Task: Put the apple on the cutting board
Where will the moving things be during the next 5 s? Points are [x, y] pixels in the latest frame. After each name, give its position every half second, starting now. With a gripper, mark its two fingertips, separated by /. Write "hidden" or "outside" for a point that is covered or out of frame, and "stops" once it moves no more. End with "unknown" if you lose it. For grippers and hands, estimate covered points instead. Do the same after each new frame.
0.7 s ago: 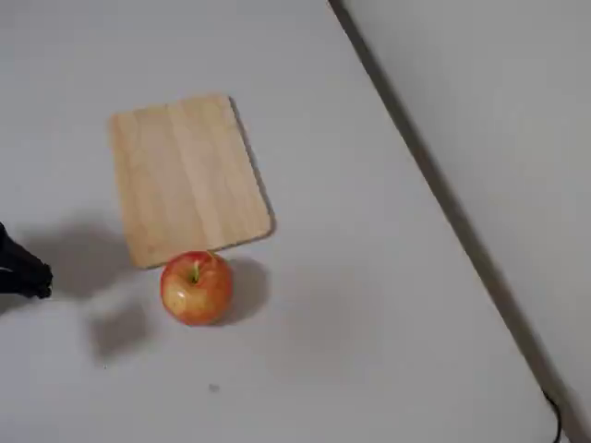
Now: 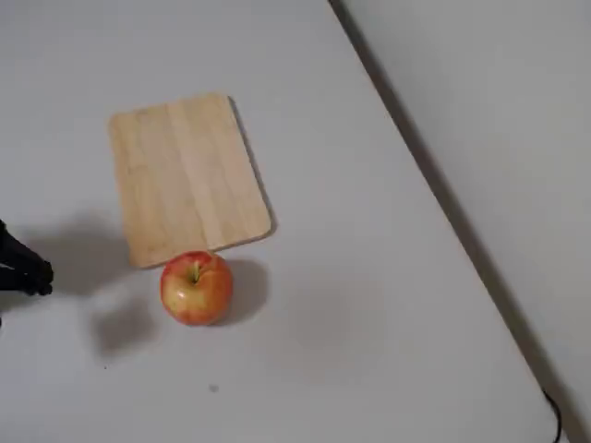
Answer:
red and yellow apple: [197, 288] [197, 288] [197, 288] [197, 288] [197, 288] [192, 286] [187, 284] [183, 282] [179, 255] [166, 215] [136, 158]
black gripper: [52, 271]/[50, 291] [77, 252]/[60, 289] [103, 234]/[71, 287] [172, 229]/[112, 288] [251, 229]/[162, 291] [244, 251]/[158, 300] [238, 273]/[155, 310] [231, 294]/[151, 319] [226, 270]/[144, 293] [208, 224]/[132, 254] [173, 148]/[112, 196]

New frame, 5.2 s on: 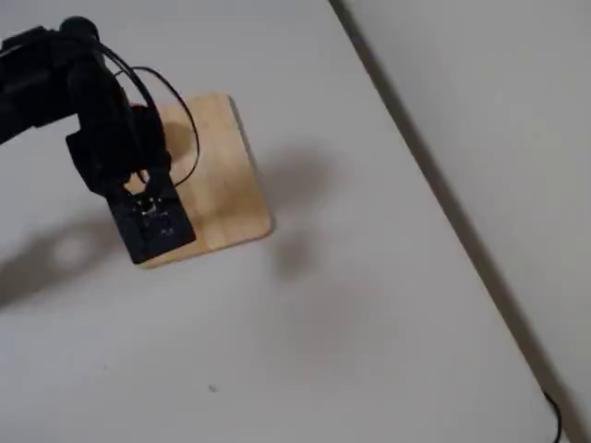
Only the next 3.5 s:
red and yellow apple: [125, 135] [86, 159] [46, 183] [7, 208] [16, 222] [52, 210] [108, 182] [163, 154]
black gripper: [159, 118]/[104, 174] [114, 159]/[79, 204] [69, 201]/[54, 234] [24, 242]/[29, 264] [39, 275]/[42, 294] [44, 289]/[47, 306] stops

